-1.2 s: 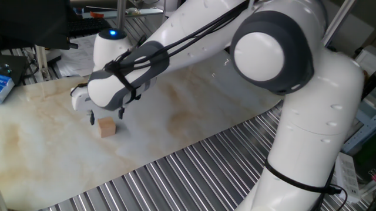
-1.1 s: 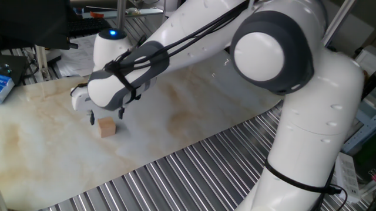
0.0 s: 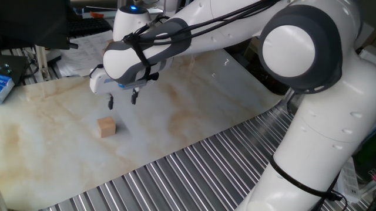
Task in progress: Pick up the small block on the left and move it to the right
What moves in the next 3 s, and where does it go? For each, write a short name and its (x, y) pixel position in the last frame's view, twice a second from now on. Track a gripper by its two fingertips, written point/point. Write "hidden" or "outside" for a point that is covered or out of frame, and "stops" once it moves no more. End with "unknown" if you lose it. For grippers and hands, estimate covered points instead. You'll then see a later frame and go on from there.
gripper: (125, 108)/(102, 114) (125, 108)/(102, 114) (125, 108)/(102, 114) (125, 102)/(125, 102) (140, 96)/(140, 96) (147, 91)/(147, 91) (149, 90)/(149, 90)

